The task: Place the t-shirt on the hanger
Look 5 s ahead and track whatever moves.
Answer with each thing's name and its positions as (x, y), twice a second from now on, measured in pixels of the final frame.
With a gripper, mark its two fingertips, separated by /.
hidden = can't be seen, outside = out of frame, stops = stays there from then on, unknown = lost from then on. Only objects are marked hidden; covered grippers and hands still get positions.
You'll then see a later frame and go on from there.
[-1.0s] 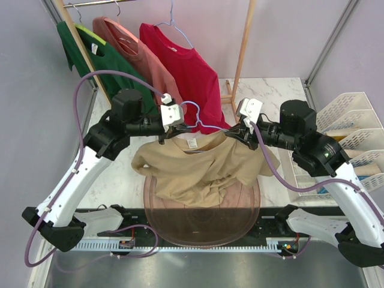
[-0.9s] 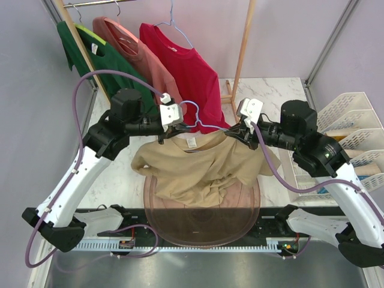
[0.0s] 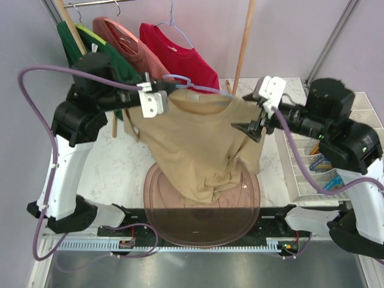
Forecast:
tan t-shirt: (197, 139) (209, 152) (212, 170) (212, 165) (232, 144) (293, 93) (280, 91) (258, 95) (244, 102) (233, 83) (230, 78)
light blue wire hanger: (198, 96) (204, 118) (209, 146) (218, 136) (255, 101) (335, 38) (306, 26) (270, 46) (249, 55) (234, 38) (230, 32)
robot's left gripper: (182, 85)/(182, 85) (197, 115)/(197, 115) (204, 133)/(204, 133) (204, 127)/(201, 146) (166, 89)/(178, 115) (169, 90)/(181, 115) (171, 97)/(182, 121) (171, 98)/(183, 122) (171, 101)/(182, 125) (171, 110)/(182, 133) (170, 110)/(181, 133)
robot's right gripper: (233, 123)/(243, 98) (234, 134)/(237, 115) (224, 149)/(224, 147) (224, 152)/(224, 152) (260, 112)/(260, 112) (352, 32)/(352, 32) (299, 12)/(299, 12) (272, 47)/(272, 47) (251, 61)/(251, 61) (237, 37)/(237, 37) (235, 29)/(235, 29)

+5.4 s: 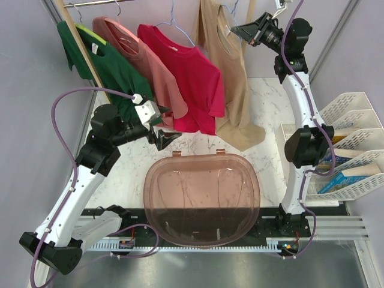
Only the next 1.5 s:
robot's left gripper: (170, 110)/(181, 132) (168, 111)/(180, 132) (159, 117)/(174, 131) (145, 124)/(163, 131)
robot's right gripper: (233, 29)/(233, 29) (231, 27)/(234, 28) (239, 48)/(249, 48) (269, 78)/(286, 70)

